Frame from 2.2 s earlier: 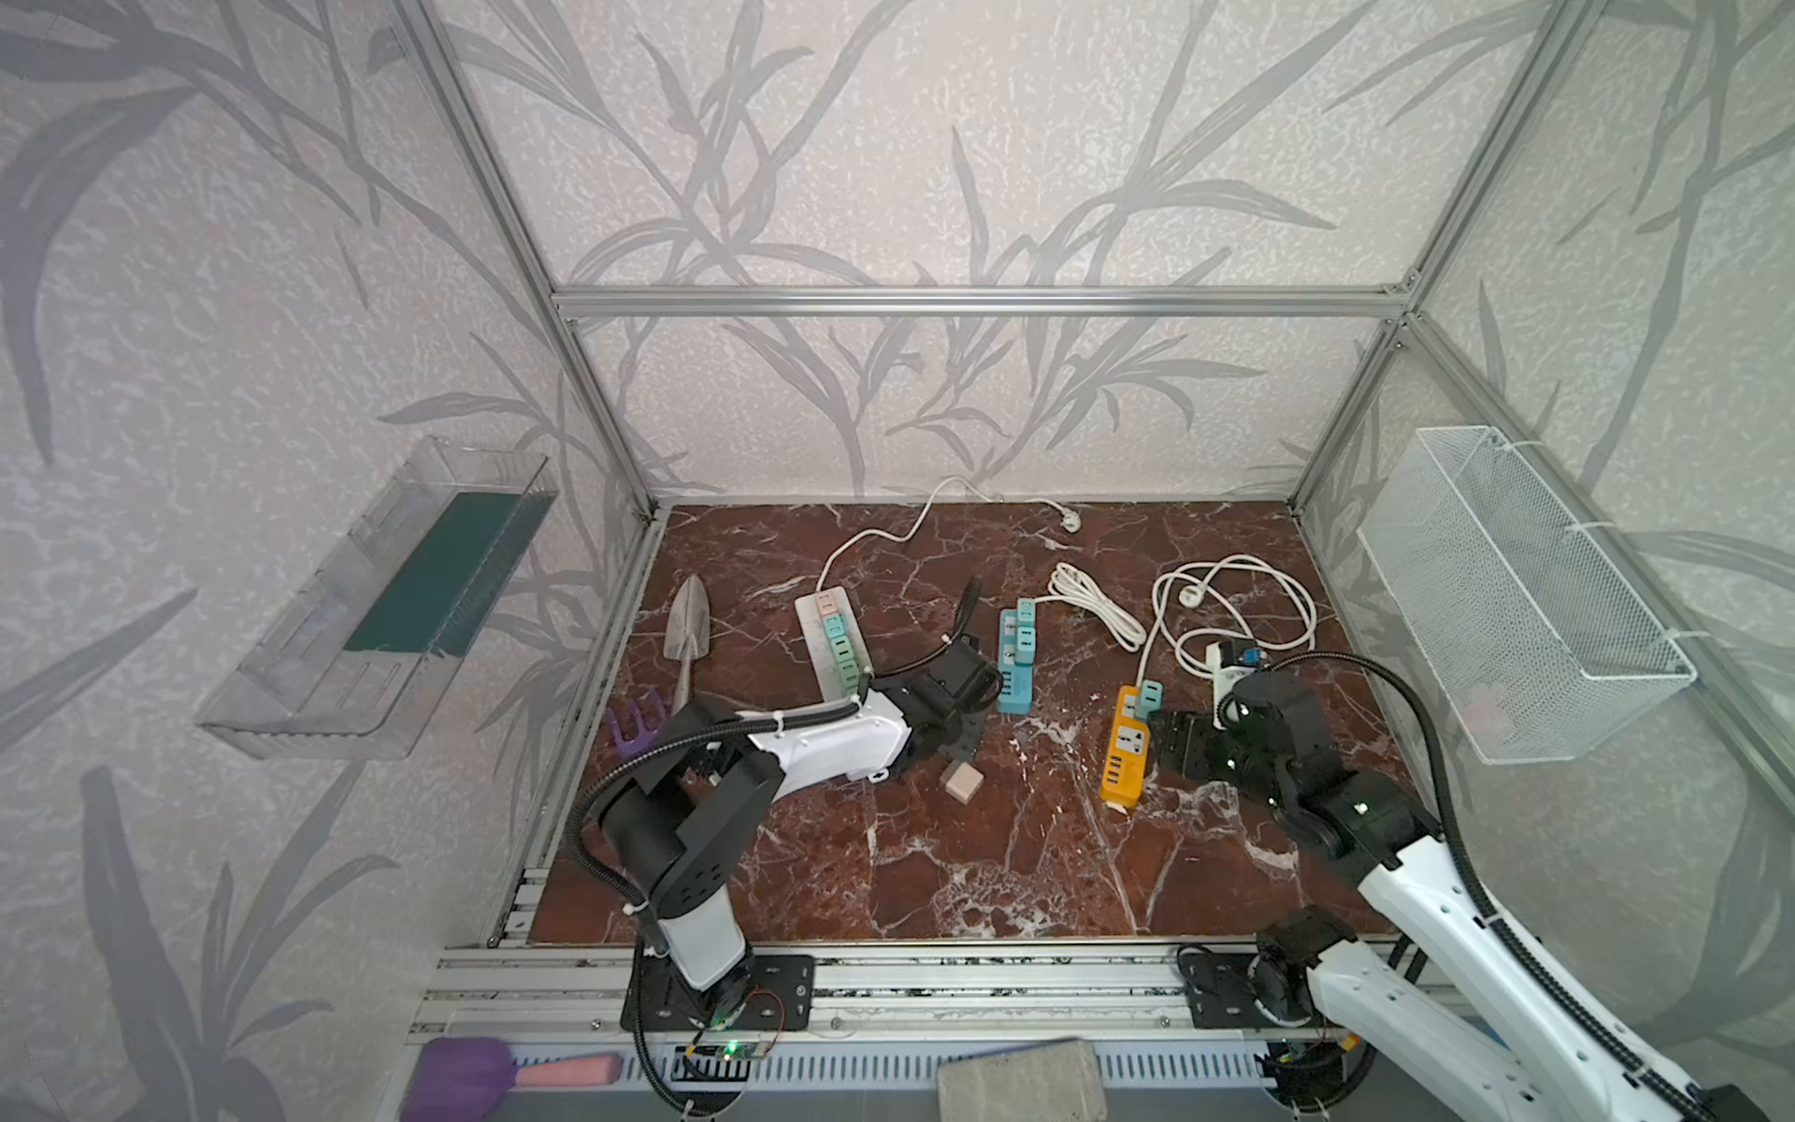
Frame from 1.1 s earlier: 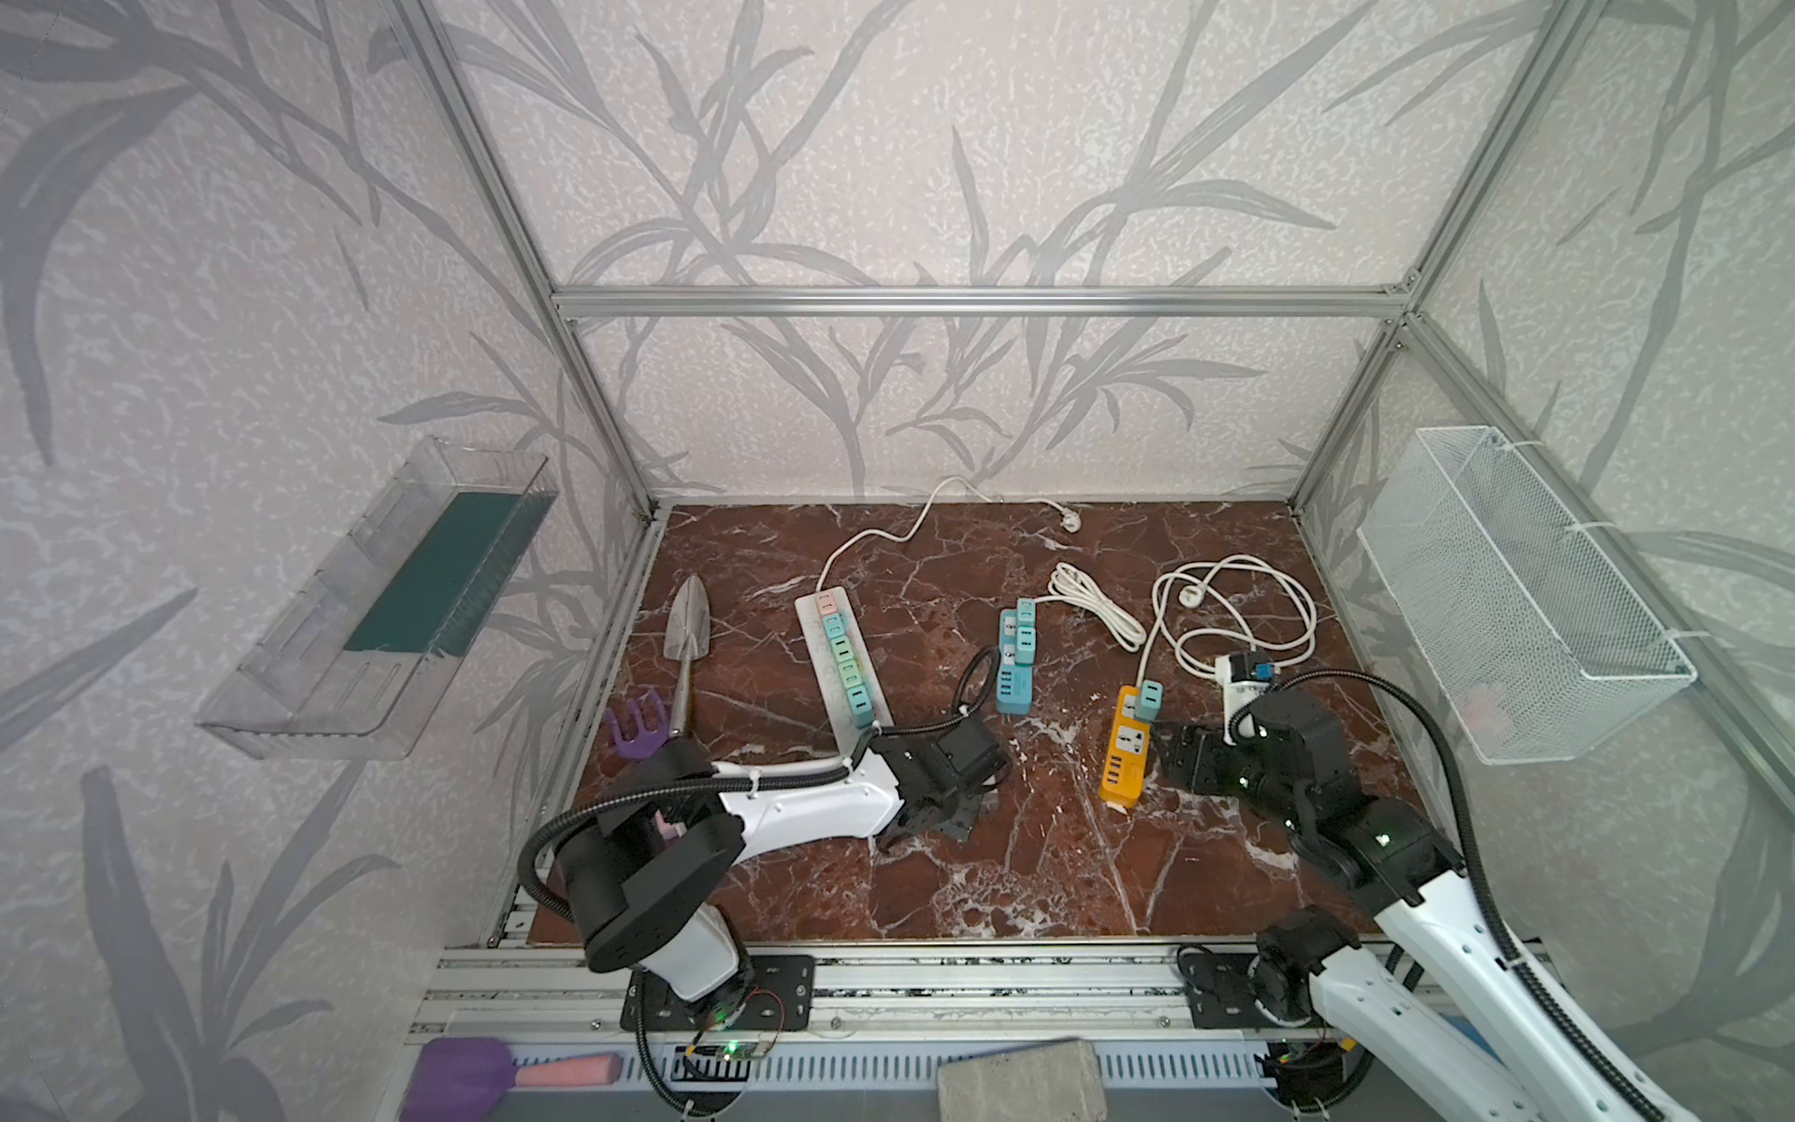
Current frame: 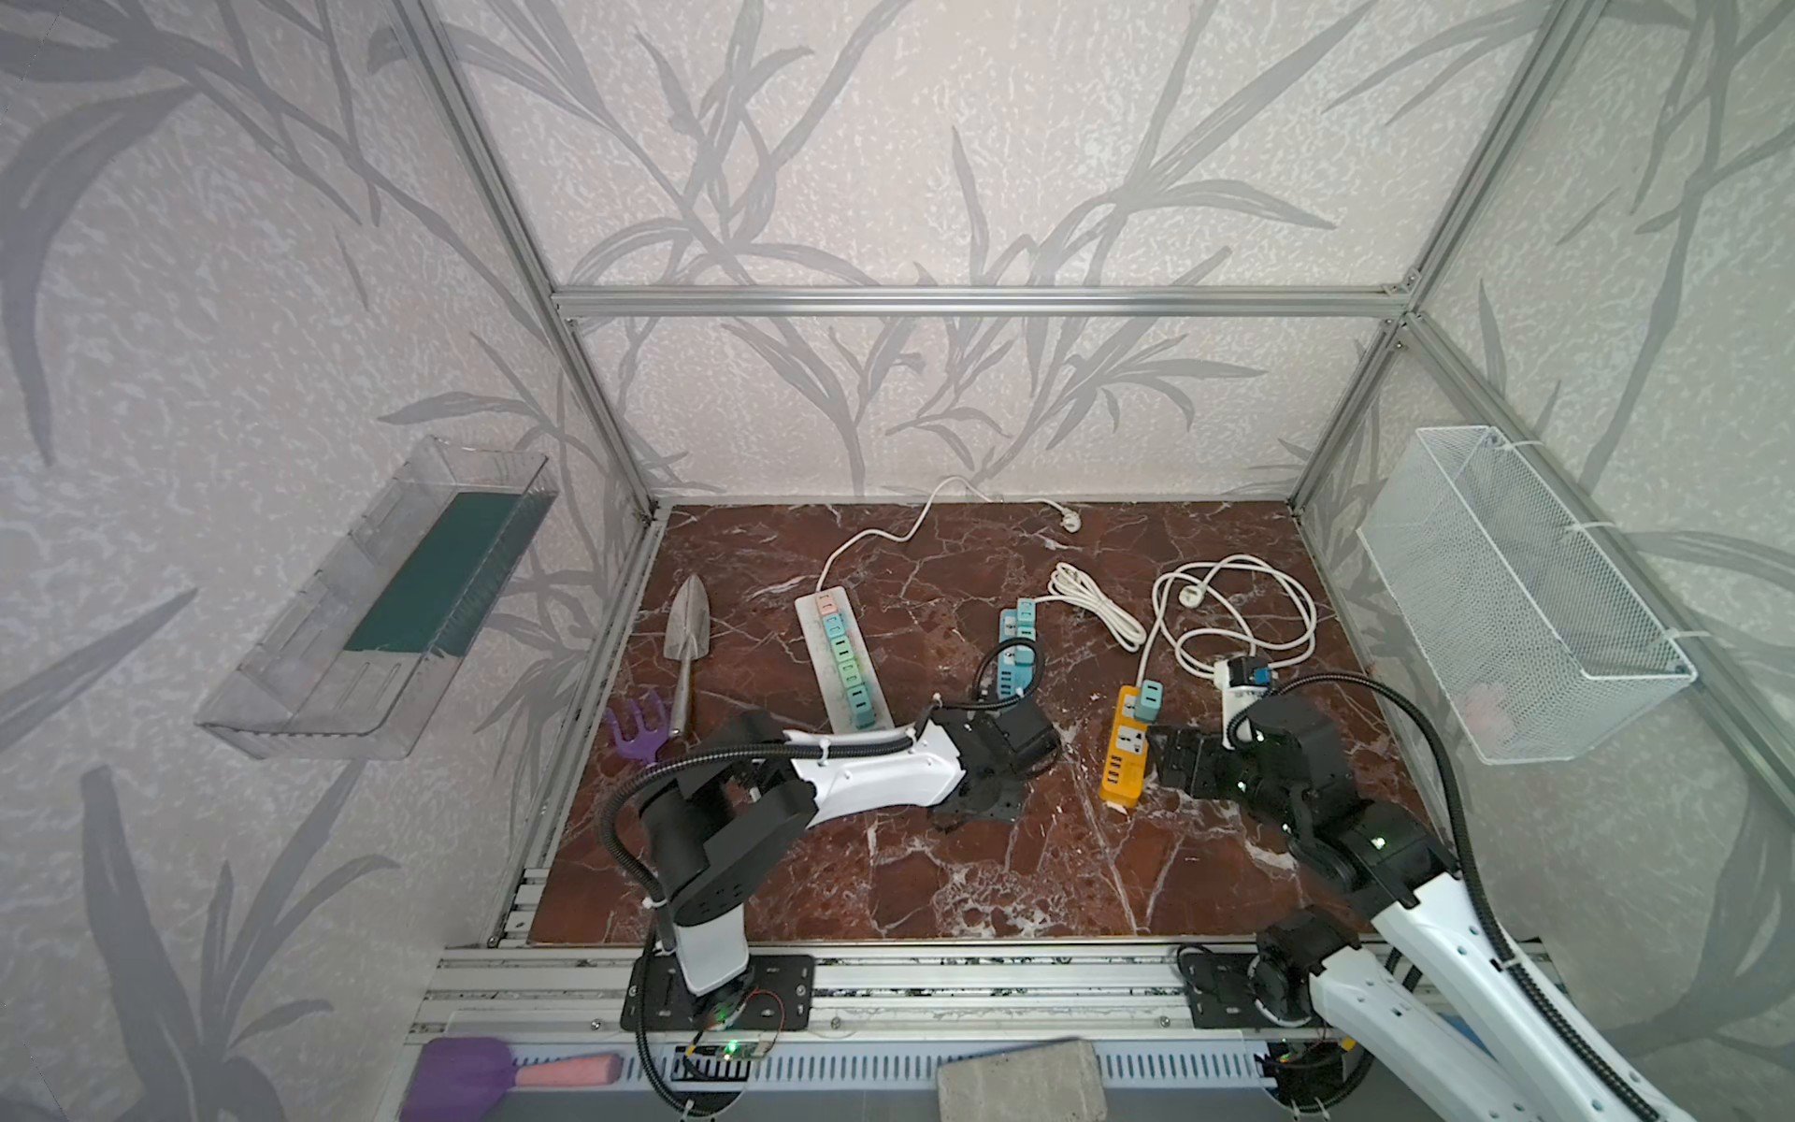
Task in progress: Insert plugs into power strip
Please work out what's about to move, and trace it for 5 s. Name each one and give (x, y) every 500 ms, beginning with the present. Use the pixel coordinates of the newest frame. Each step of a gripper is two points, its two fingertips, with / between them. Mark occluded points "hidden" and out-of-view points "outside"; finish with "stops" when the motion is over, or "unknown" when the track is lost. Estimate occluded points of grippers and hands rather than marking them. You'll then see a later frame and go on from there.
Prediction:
robot's left gripper: (962, 796)/(1002, 800) (958, 787)/(986, 794) (1040, 756)/(1061, 776) (1082, 748)/(1099, 775) (1084, 752)/(1101, 780) (1082, 752)/(1099, 780) (1025, 745)/(1059, 782) (983, 714)/(1028, 741) (957, 724)/(1002, 747) stops
robot's right gripper: (1148, 732)/(1210, 735) (1147, 733)/(1208, 736) (1131, 741)/(1160, 740) (1082, 756)/(1116, 750) (1071, 751)/(1098, 746) (1075, 752)/(1090, 748) (1107, 721)/(1124, 721) (1144, 719)/(1163, 722) stops

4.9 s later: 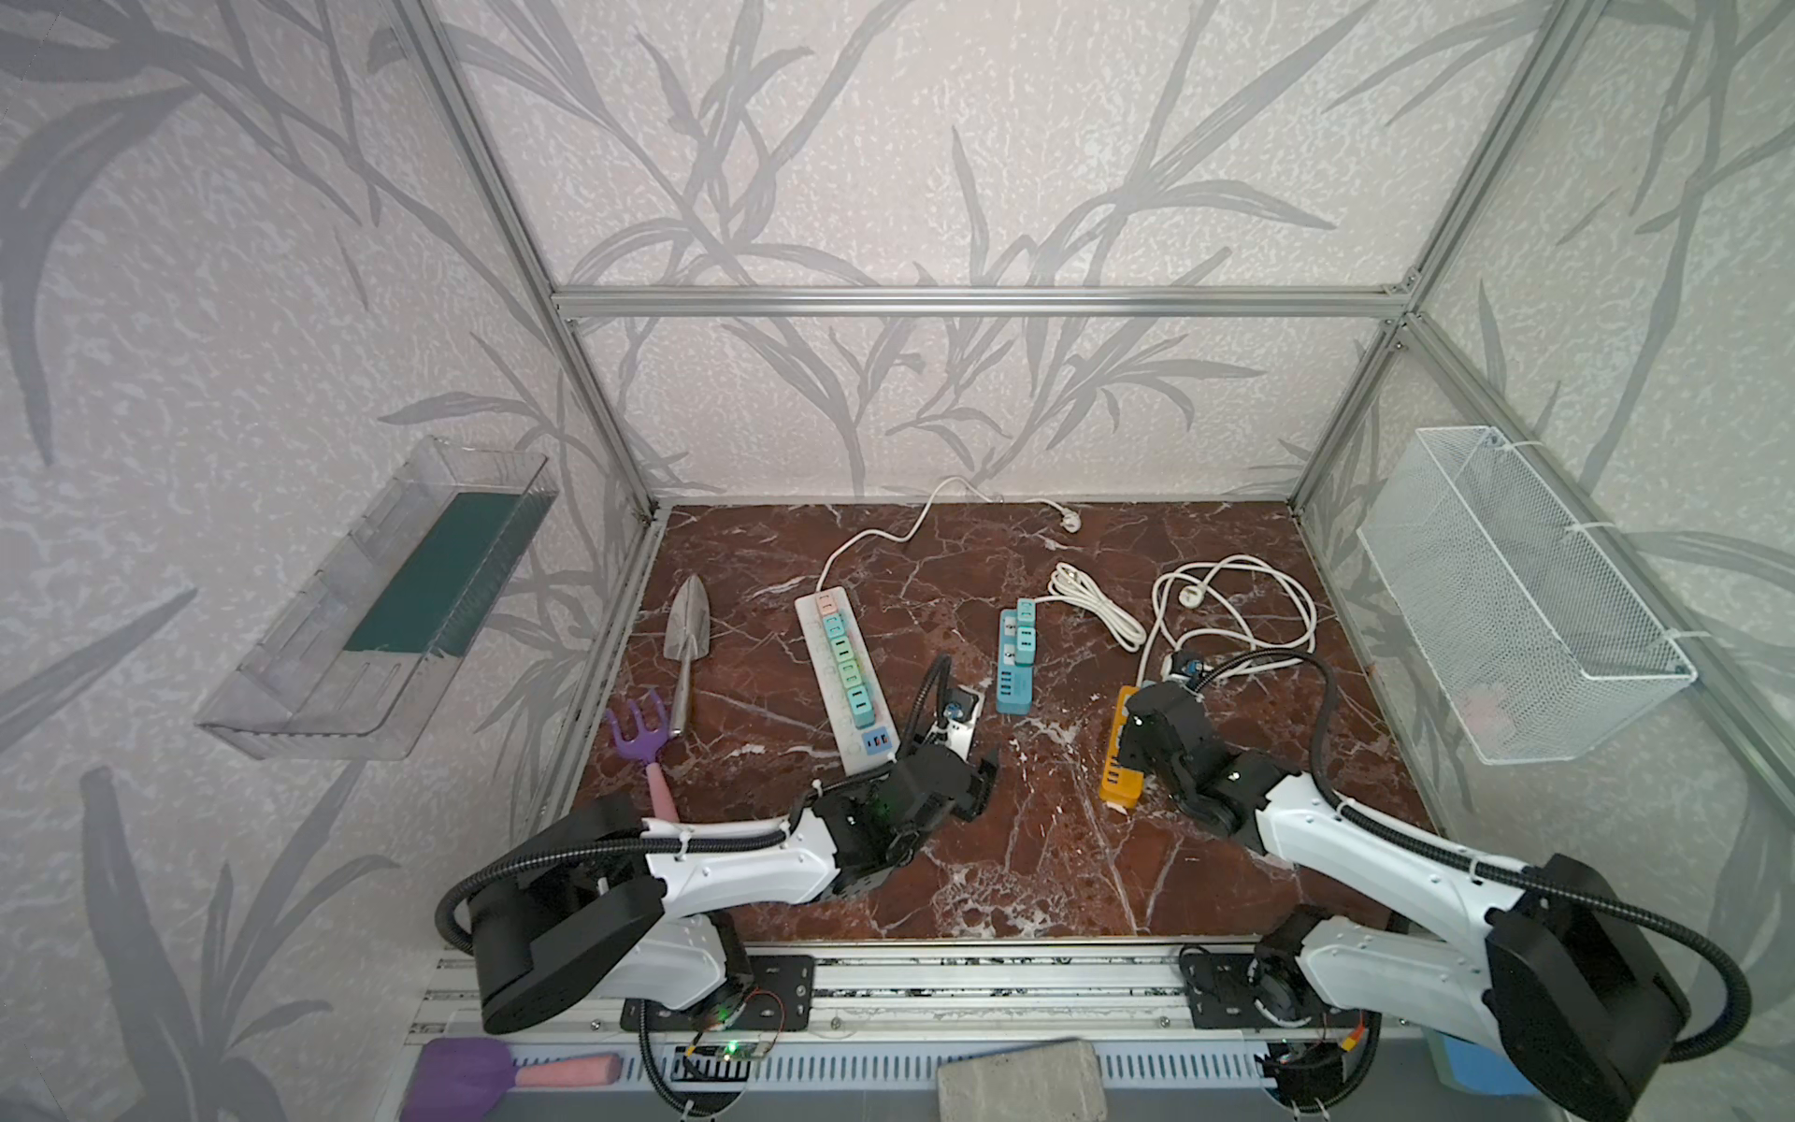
robot's right gripper: (1134, 720)/(1153, 724) (1138, 726)/(1157, 731) (1137, 728)/(1156, 732) (1133, 728)/(1151, 733) (1123, 723)/(1147, 730) (1119, 686)/(1167, 696) (1133, 731)/(1174, 738) (1135, 702)/(1180, 709) (1149, 710)/(1189, 720) stops

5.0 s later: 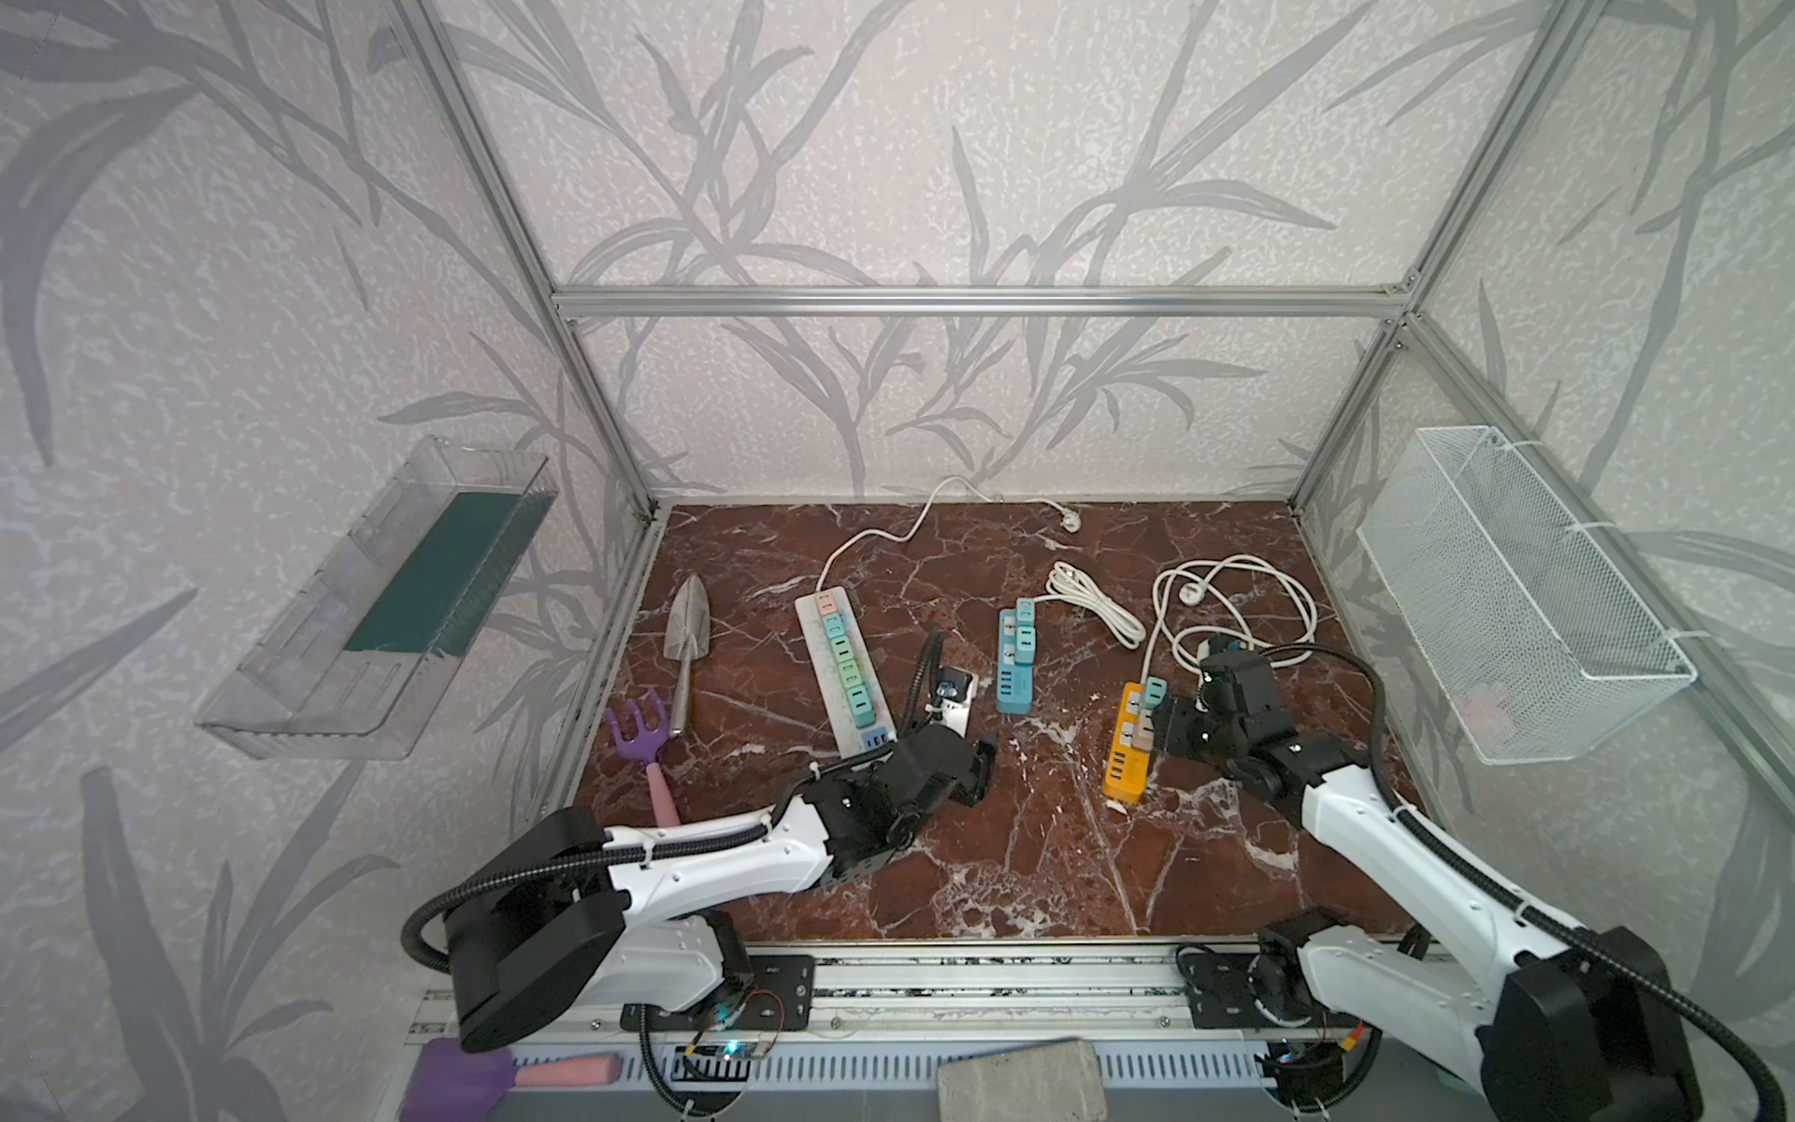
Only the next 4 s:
robot's left gripper: (948, 715)/(995, 733) (948, 715)/(995, 734) (942, 698)/(994, 719) (840, 652)/(922, 667) (726, 646)/(802, 638) (692, 681)/(763, 669) (700, 653)/(769, 642) stops
robot's right gripper: (1154, 713)/(1194, 723) (1151, 715)/(1188, 726) (1154, 690)/(1198, 700) (1151, 649)/(1223, 650) (1197, 616)/(1275, 619) (1183, 647)/(1258, 643) (1165, 672)/(1235, 668) (1173, 656)/(1243, 658) (1173, 655)/(1243, 657)

